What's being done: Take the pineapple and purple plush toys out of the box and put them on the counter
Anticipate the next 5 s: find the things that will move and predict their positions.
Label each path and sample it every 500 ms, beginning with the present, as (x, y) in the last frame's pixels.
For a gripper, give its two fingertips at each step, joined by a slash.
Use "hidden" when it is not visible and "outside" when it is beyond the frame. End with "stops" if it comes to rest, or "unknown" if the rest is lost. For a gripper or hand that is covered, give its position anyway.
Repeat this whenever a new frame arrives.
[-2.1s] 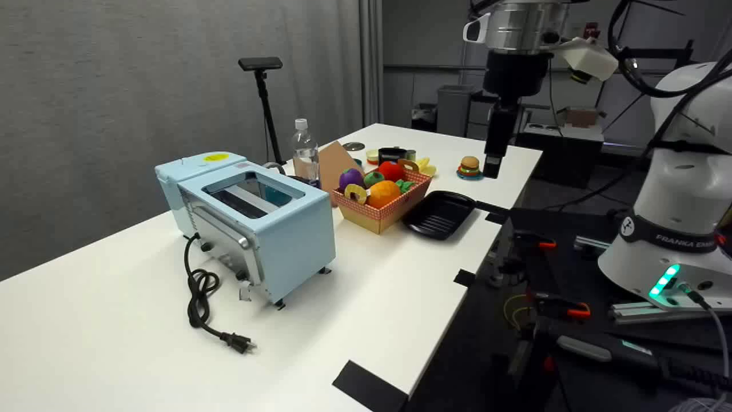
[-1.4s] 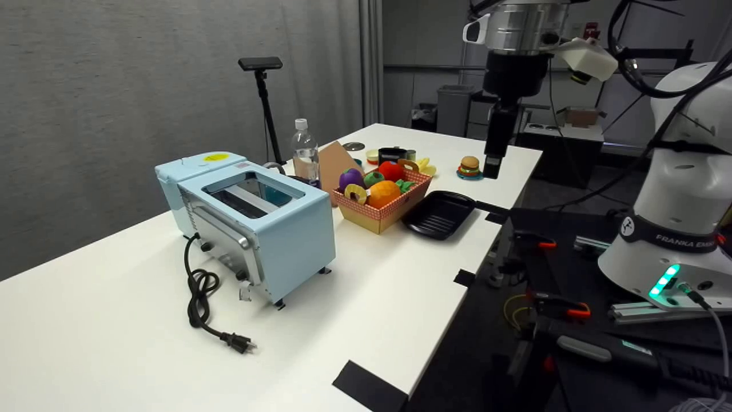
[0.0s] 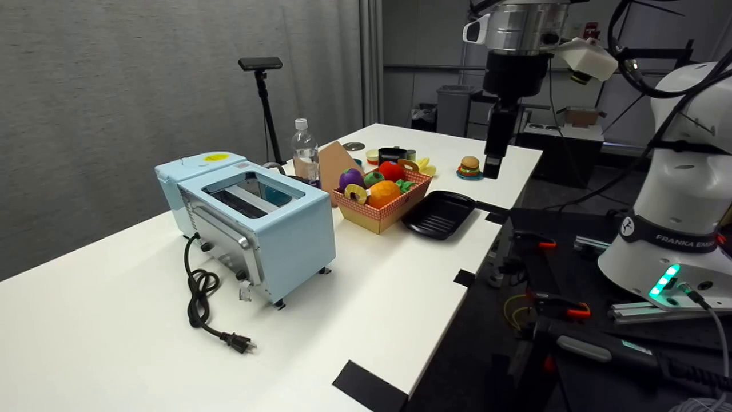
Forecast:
gripper: (495, 153)/(490, 174) (495, 153)/(490, 174) (494, 154)/(488, 176) (481, 156)/(471, 176) (463, 149)/(447, 164) (444, 143)/(424, 155) (427, 139)/(404, 148) (418, 141)/(392, 148) (413, 145)/(387, 151) (406, 159)/(381, 167) (392, 174)/(370, 185)

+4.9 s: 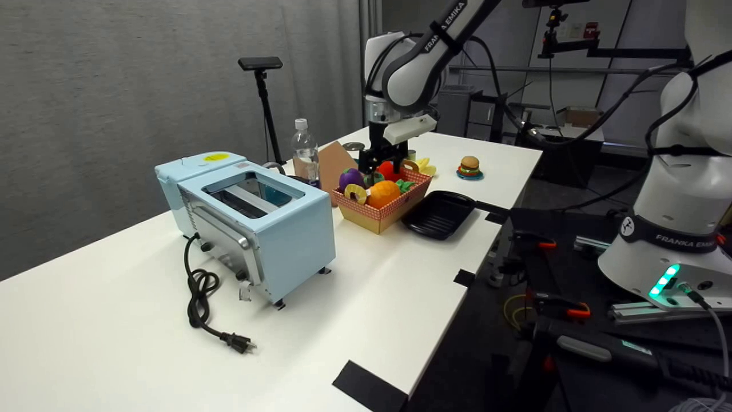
pineapple plush toy: (388, 193) (388, 193) (388, 194) (388, 194) (388, 195) (387, 193) (387, 189) (390, 185) (398, 182) (412, 178) (424, 181)
gripper: (396, 173)/(373, 184) (386, 172)/(363, 182) (388, 178)/(365, 188) (393, 183)/(371, 192) (390, 188)/(379, 192) (386, 189)/(382, 190) (381, 181)/(378, 182) (388, 180)/(384, 181) (394, 174)/(390, 174) (413, 171)/(409, 170) (425, 168)/(417, 168)

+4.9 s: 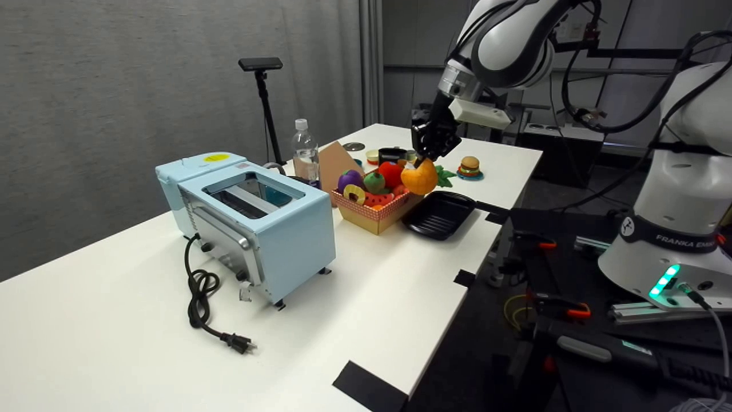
pineapple plush toy: (424, 177) (420, 206) (383, 284) stops
gripper: (424, 168)/(418, 167) (432, 175)/(411, 175) (439, 186)/(413, 189) (422, 176)/(396, 179) (406, 164)/(379, 166) (389, 158)/(363, 161) (376, 160)/(350, 164) (366, 156)/(340, 161) (362, 156)/(336, 160) (360, 166)/(335, 171) (358, 175)/(339, 180)

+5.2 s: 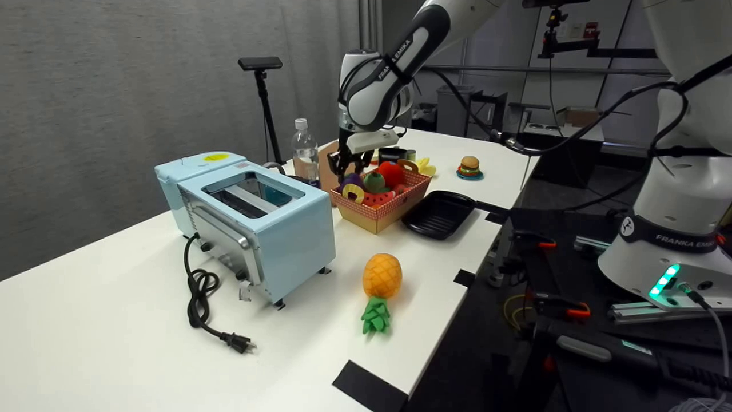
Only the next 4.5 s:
purple plush toy: (351, 185) (352, 189) (353, 195) (360, 187) (368, 170) (385, 159) (408, 158) (410, 192) (395, 252) (400, 252)
gripper: (356, 179)/(342, 183) (350, 186)/(345, 187) (354, 193)/(349, 195) (353, 170)/(347, 171) (365, 154)/(360, 155) (383, 150)/(377, 150) (417, 151)/(411, 150) (430, 153)/(410, 150) (439, 158)/(407, 155) (439, 161)/(407, 158)

